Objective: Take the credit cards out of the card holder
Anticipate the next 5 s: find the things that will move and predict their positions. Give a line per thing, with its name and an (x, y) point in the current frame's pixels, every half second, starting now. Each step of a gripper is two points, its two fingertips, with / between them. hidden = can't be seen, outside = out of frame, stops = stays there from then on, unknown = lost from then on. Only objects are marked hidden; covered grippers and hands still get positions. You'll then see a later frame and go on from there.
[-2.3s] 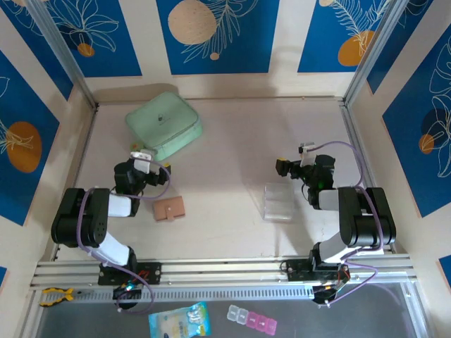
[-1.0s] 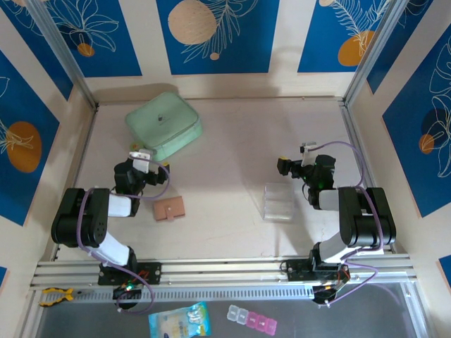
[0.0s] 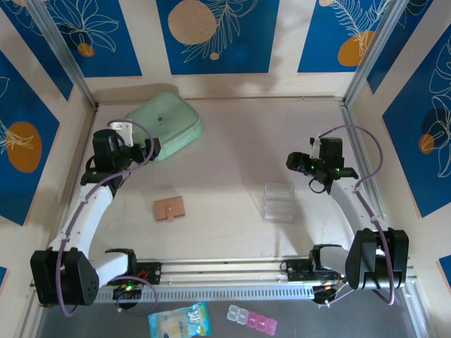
clear acrylic card stand: (279, 202) (279, 202) (278, 201) (274, 198) (270, 194) (246, 177) (235, 168) (233, 167) (232, 166) stops
robot's left gripper: (131, 139)/(155, 138) (132, 148)/(157, 149) (129, 151)/(154, 152) (129, 150)/(154, 152) (129, 151)/(154, 152) (130, 153)/(155, 154) (130, 154)/(155, 155) (130, 154)/(155, 155) (131, 154)/(156, 155) stops
robot's right gripper: (301, 156)/(319, 162) (303, 180)/(313, 183) (302, 185)/(307, 187) (302, 188)/(304, 188) (298, 184)/(298, 184) (267, 159)/(267, 159) (255, 150)/(255, 150) (254, 150)/(255, 150) (254, 150)/(254, 150) (254, 147)/(254, 147) (250, 143)/(258, 143)

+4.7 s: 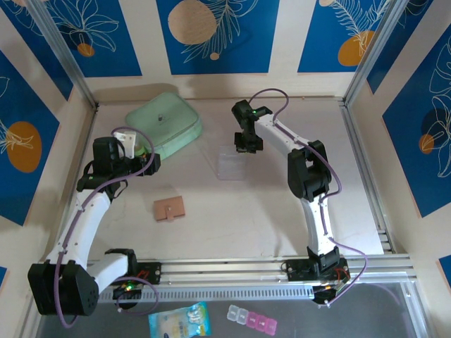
brown leather card holder: (169, 208) (169, 208) (173, 214) (177, 219) (181, 224) (194, 218) (206, 212) (219, 206) (225, 207) stops
robot's left gripper: (131, 154)/(156, 155) (141, 164)/(163, 159) (165, 186)/(186, 184) (169, 200)/(190, 199) (173, 220)/(196, 222) (178, 222)/(199, 224) (193, 209)/(212, 211) (212, 206)/(231, 207) (216, 208)/(235, 208) (217, 203)/(234, 202) (210, 199)/(220, 196)
robot's right gripper: (252, 146)/(255, 146) (251, 140)/(261, 141) (248, 156)/(263, 158) (252, 159)/(268, 161) (253, 162)/(268, 164) (259, 163)/(274, 165) (265, 163)/(280, 166) (272, 166)/(287, 170) (270, 168)/(285, 172) (258, 173)/(271, 177) (237, 186)/(248, 187)

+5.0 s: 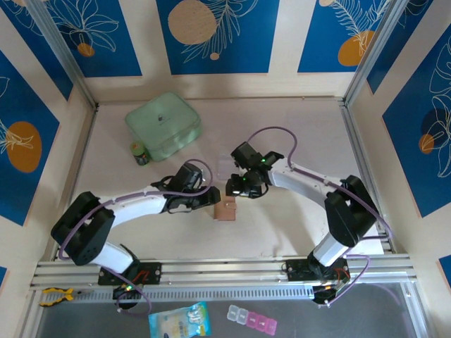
robot's left gripper: (210, 199)/(220, 196) (213, 198)/(216, 197) (217, 200)/(218, 200) (218, 204)/(218, 204) (218, 204)/(218, 204) (217, 205)/(217, 205) (215, 201)/(216, 200) (215, 200)/(216, 199) (216, 198)/(217, 198) (214, 190)/(216, 189) (208, 185)/(211, 184)
robot's right gripper: (237, 186)/(248, 187) (228, 193)/(236, 193) (230, 196)/(236, 195) (229, 197)/(237, 196) (231, 197)/(236, 197) (233, 195)/(237, 195) (243, 193)/(249, 193) (244, 198)/(250, 198) (243, 199)/(246, 200) (248, 194)/(250, 194) (247, 189)/(249, 189)

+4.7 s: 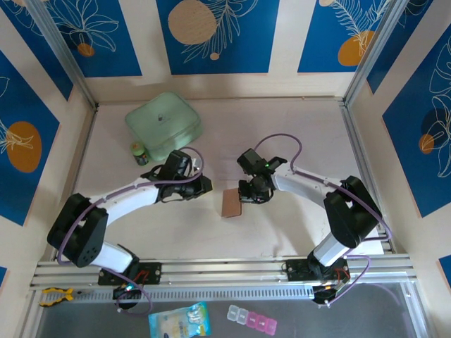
brown leather card holder: (232, 203) (223, 203) (216, 204) (218, 205) (221, 206) (224, 206) stops
robot's left gripper: (211, 188)/(213, 186) (207, 184)/(211, 183) (207, 184)/(211, 183) (210, 192)/(211, 192) (208, 197)/(208, 197) (207, 203)/(207, 203) stops
robot's right gripper: (250, 193)/(252, 193) (243, 186)/(244, 186) (233, 188)/(235, 187) (244, 189)/(245, 189) (255, 196)/(256, 196) (257, 200)/(259, 200) (256, 201)/(263, 201) (266, 196)/(277, 196) (241, 193)/(253, 192) (242, 194)/(256, 193) (222, 188)/(236, 187)

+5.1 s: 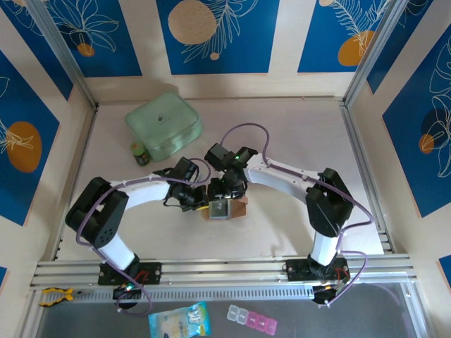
robot's left gripper: (209, 205)/(209, 204) (208, 206)/(208, 206) (207, 207)/(208, 207) (208, 202)/(208, 202) (216, 199)/(217, 199) (217, 203)/(217, 203) stops
robot's right gripper: (220, 190)/(233, 189) (238, 195)/(256, 194) (245, 199)/(264, 197) (246, 200)/(263, 199) (237, 188)/(252, 190) (232, 194)/(238, 195) (229, 196)/(233, 197) (230, 198)/(234, 199) (232, 197)/(236, 198) stops

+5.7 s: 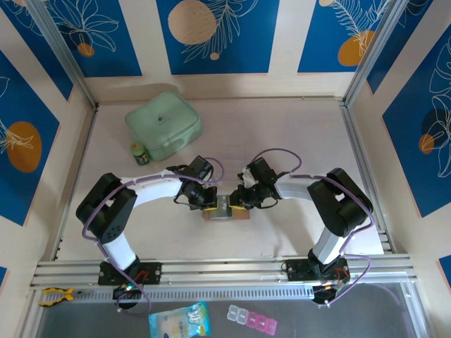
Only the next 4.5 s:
black credit card: (221, 206) (221, 206) (223, 206) (230, 204) (235, 205) (236, 192) (235, 178) (235, 164) (235, 161) (235, 167)
robot's left gripper: (216, 206)/(217, 206) (216, 206)/(217, 206) (216, 206)/(217, 206) (216, 206)/(217, 206) (216, 205)/(216, 204) (215, 198)/(216, 198) (210, 194)/(210, 194) (206, 192)/(207, 192) (204, 194)/(205, 194) (202, 194)/(203, 194)
robot's right gripper: (235, 199)/(238, 200) (233, 198)/(235, 199) (234, 198)/(235, 198) (241, 197)/(242, 197) (246, 197)/(246, 197) (247, 185)/(247, 185) (248, 172)/(248, 172) (245, 151)/(245, 151) (245, 154)/(245, 154) (244, 161)/(244, 161)

